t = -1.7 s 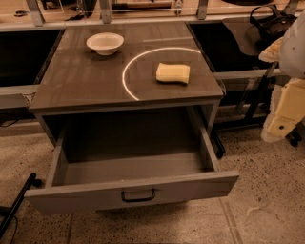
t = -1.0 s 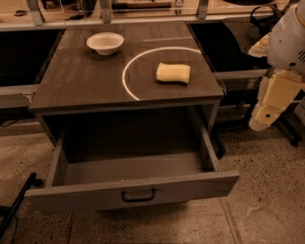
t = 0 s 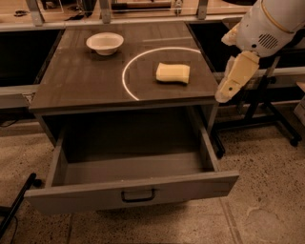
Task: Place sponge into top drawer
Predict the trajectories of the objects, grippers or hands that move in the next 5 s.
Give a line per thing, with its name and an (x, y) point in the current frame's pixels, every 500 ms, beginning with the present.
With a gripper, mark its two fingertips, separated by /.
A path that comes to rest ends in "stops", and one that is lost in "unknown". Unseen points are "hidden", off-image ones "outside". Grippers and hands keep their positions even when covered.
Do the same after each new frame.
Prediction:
robot gripper with yellow fingers: (220, 99)/(224, 41) (212, 94)/(217, 40) (203, 88)/(210, 40) (195, 85)/(203, 41) (186, 86)/(196, 46) (178, 88)/(190, 51) (175, 88)/(187, 55) (172, 88)/(182, 59) (171, 85)/(177, 64) (171, 82)/(175, 66) (171, 84)/(174, 66)

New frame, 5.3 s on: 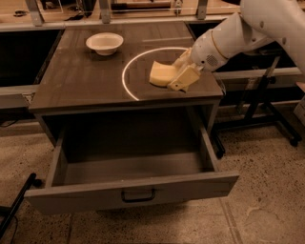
yellow sponge: (170, 77) (167, 81) (166, 89) (163, 108) (161, 121) (160, 130) (160, 134) (159, 137) (156, 142) (153, 145) (153, 146)
robot gripper with yellow fingers: (172, 87)/(173, 66) (169, 91)/(170, 71) (168, 100)/(170, 78) (164, 119)/(166, 96) (163, 132)/(165, 108) (162, 140)/(165, 117) (161, 144)/(165, 122) (159, 148)/(164, 126) (156, 152)/(162, 132) (153, 154)/(161, 135) (152, 154)/(161, 136)

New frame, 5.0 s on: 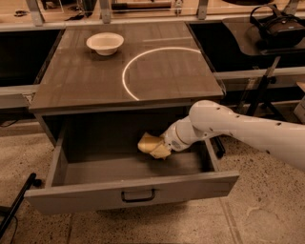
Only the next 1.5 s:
robot gripper with yellow fingers: (152, 154)/(161, 136) (151, 162)/(166, 130) (156, 165)/(174, 127) (165, 163)/(186, 123)

